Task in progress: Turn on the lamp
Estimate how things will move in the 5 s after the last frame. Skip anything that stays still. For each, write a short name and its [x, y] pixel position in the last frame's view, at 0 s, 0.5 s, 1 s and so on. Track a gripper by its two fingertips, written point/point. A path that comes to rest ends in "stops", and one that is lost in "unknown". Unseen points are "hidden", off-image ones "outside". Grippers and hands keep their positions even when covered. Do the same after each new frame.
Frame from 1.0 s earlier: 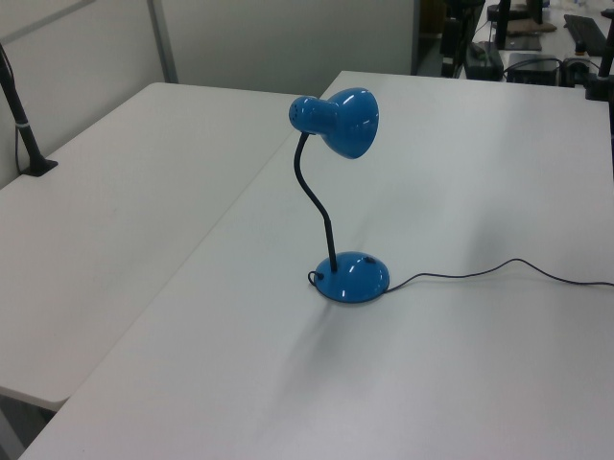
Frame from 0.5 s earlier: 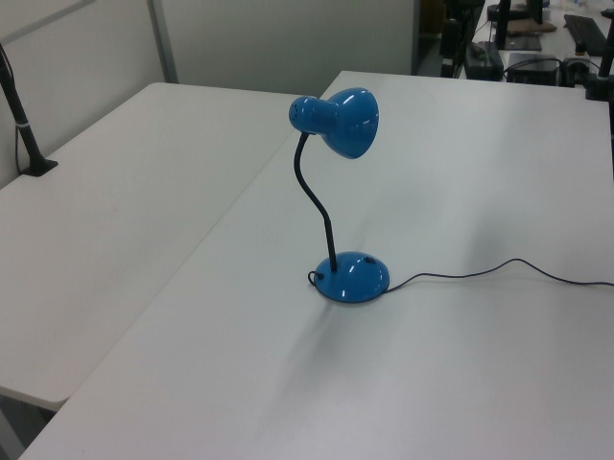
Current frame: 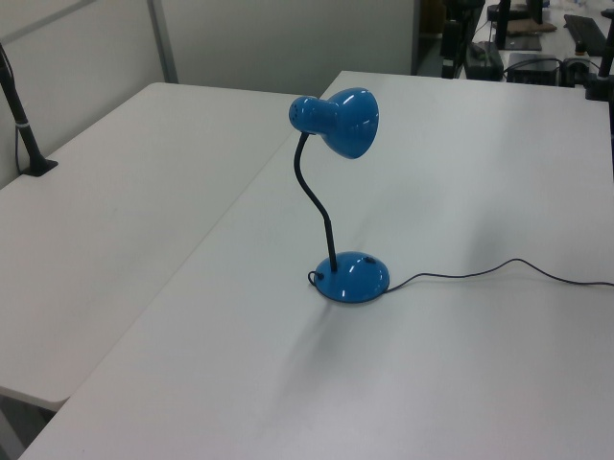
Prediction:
gripper: [458, 62]/[448, 77] [459, 73]/[461, 90] [453, 113]/[460, 127] [426, 176]/[426, 178] [393, 219]/[393, 219] [376, 242]/[376, 242] [369, 251]/[369, 251] [366, 257]/[366, 257] [367, 257]/[366, 257] [420, 224]/[418, 229] [460, 120]/[453, 137]

